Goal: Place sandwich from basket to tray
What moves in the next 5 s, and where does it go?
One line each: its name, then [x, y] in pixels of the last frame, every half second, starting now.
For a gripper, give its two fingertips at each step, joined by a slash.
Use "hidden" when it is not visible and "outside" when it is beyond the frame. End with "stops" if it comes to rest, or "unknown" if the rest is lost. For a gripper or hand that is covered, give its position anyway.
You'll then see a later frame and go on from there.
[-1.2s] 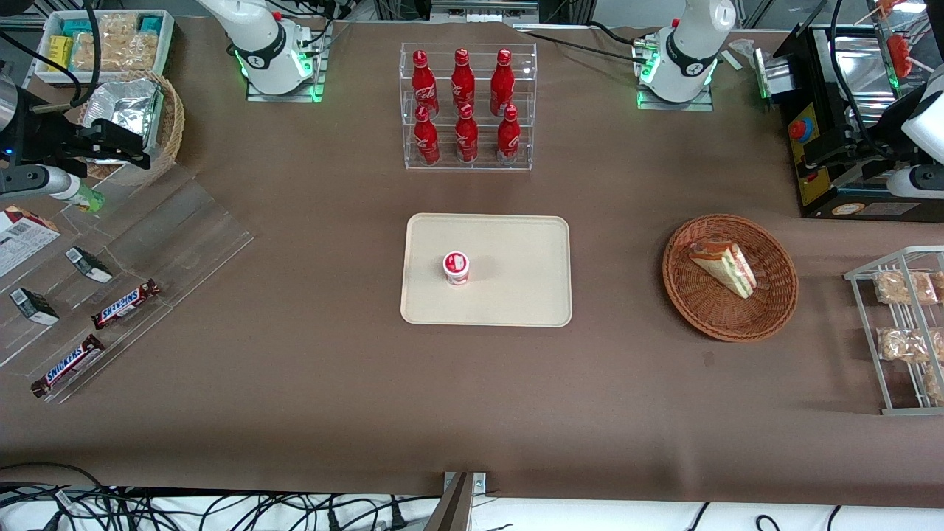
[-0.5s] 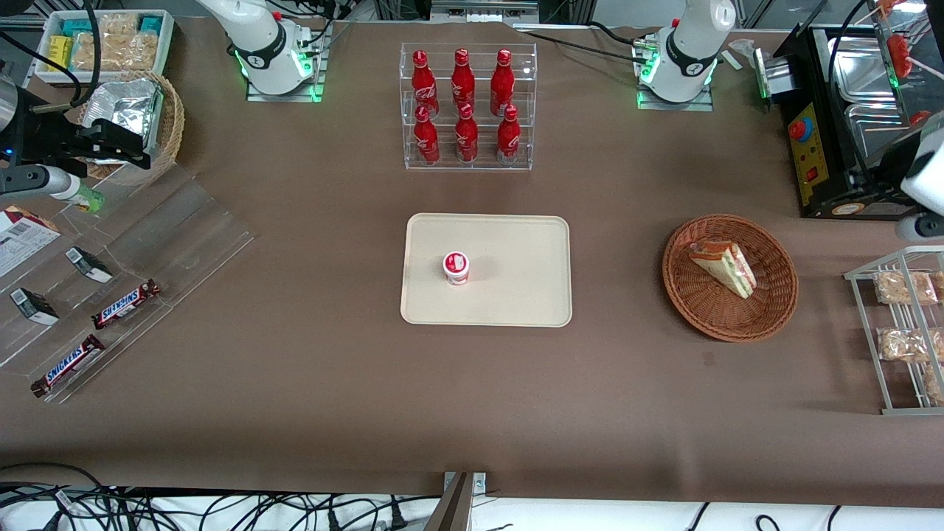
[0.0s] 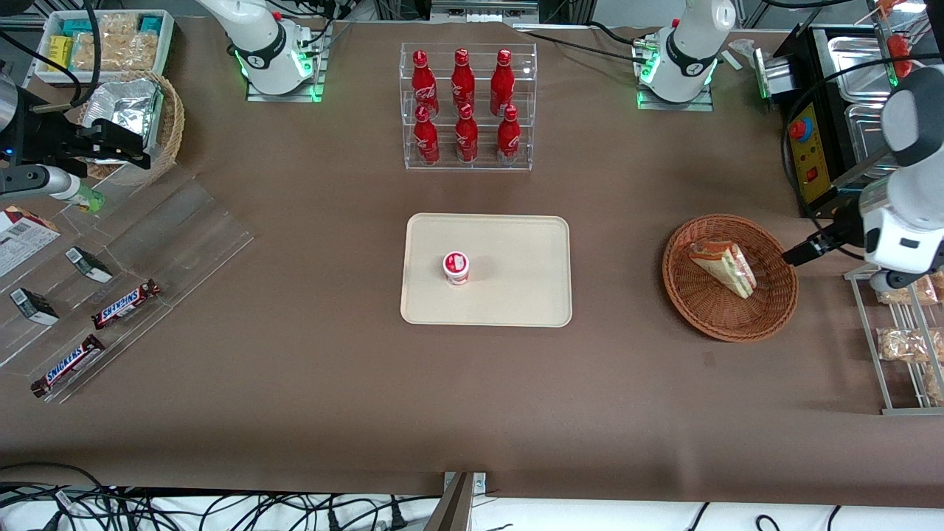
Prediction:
wrapped triangular sandwich: [726, 267] [726, 267] [726, 267] [726, 267] [726, 269] [741, 262] [711, 254] [634, 248] [564, 249] [536, 257] [533, 260]
gripper: [788, 258]/[829, 234] [746, 271]/[776, 246] [726, 272]/[753, 246] [719, 272]/[744, 247] [715, 270]/[725, 259] [732, 260]/[742, 252] [725, 249]/[733, 245] [629, 228]/[638, 226] [552, 226]/[561, 227] [530, 242]/[538, 242] [527, 246]/[535, 247]

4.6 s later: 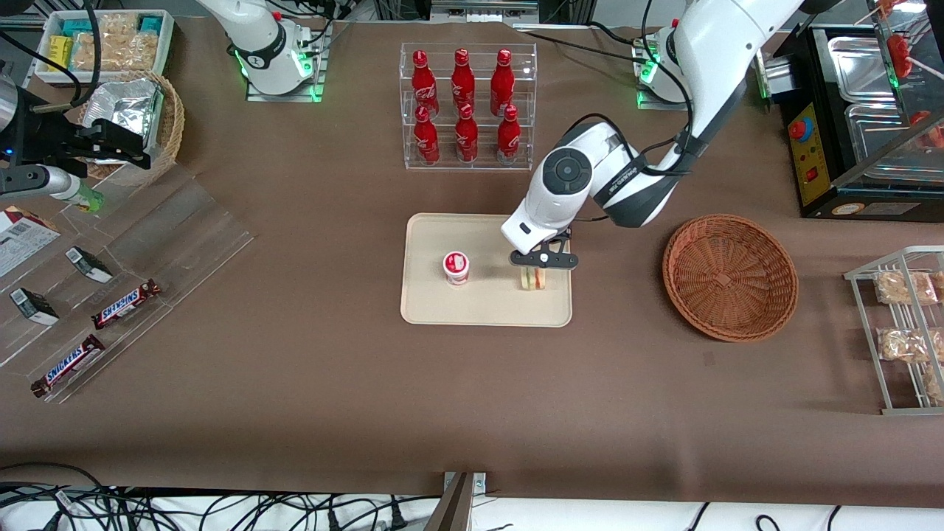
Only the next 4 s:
gripper: [527, 244]/[535, 244] [528, 247]/[536, 248] [523, 250]/[541, 251] [514, 259]/[554, 258] [555, 289]/[600, 279] [636, 290]/[683, 269] [668, 279]/[718, 261] [772, 229]/[830, 221] [800, 191]/[862, 191]

